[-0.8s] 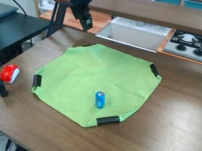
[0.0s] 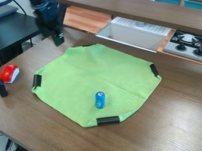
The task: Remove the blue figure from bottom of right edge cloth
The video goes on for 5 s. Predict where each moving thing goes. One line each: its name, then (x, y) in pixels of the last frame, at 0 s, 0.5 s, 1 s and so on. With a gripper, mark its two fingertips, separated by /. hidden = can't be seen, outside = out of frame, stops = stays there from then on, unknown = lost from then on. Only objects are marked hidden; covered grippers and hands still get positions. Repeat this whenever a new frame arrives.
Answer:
small blue can: (100, 100) (100, 100) (100, 100) (100, 100) (100, 99) (101, 98) (105, 95) (108, 93) (108, 93) stops
black robot gripper: (60, 45)/(54, 41) (36, 57)/(31, 53) (42, 68)/(36, 63) (71, 86)/(66, 81) (91, 97)/(87, 94) (98, 100)/(93, 98) (105, 96)/(99, 96) (111, 91)/(103, 92) (111, 92)/(103, 91) (112, 93)/(103, 91) (113, 94)/(103, 90)

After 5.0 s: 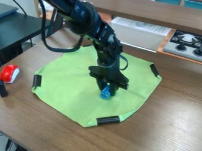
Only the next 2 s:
small blue can: (106, 92) (114, 100) (119, 114) (120, 132) (117, 131)
black robot gripper: (113, 94)/(103, 90) (122, 103)/(113, 96) (128, 117)/(120, 109) (129, 138)/(121, 128) (126, 140)/(117, 126)

